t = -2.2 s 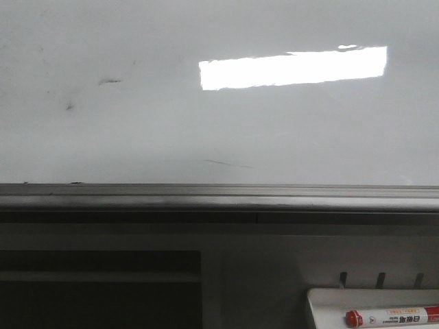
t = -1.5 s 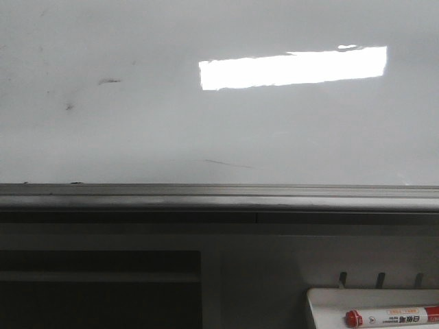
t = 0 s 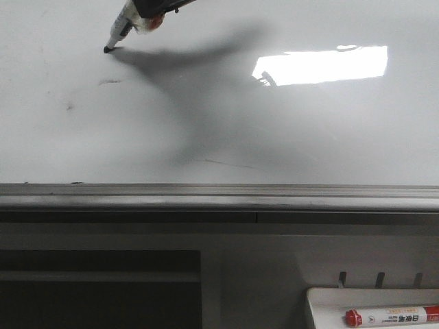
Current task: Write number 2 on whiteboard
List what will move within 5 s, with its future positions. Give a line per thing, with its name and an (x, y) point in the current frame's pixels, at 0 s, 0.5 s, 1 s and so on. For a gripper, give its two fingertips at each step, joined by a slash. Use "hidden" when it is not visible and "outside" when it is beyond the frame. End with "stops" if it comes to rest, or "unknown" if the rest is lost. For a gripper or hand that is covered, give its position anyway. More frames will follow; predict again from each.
black-tipped white marker with taped red magnet: (137, 12) (188, 8) (238, 3) (180, 86) (237, 88) hidden hidden hidden hidden hidden hidden
right gripper: (141, 13)/(162, 11) outside outside (181, 80)/(207, 82) (239, 79)/(263, 86) outside outside outside outside outside outside

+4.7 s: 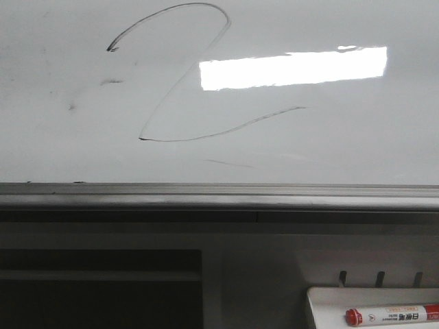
black-tipped white marker with taped red magnet: hidden hidden hidden (55, 9) (58, 26) (56, 38) (52, 28) stops
left gripper: outside outside outside (73, 7)/(51, 11) (73, 34)/(52, 41) (91, 43)/(52, 55) (99, 29)/(40, 55) outside outside outside outside

